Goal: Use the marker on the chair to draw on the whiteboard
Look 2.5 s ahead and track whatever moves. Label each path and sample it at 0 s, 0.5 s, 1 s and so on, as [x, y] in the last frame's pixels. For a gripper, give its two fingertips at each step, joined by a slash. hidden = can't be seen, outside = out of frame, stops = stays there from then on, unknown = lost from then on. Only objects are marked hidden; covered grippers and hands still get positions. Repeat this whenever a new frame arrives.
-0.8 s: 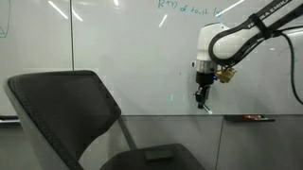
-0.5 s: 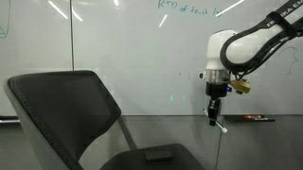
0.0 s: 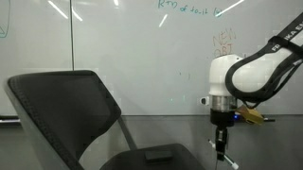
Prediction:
white marker: [223, 155] [216, 168] hidden hidden hidden hidden
gripper: [221, 156]/[221, 159] outside outside outside outside outside

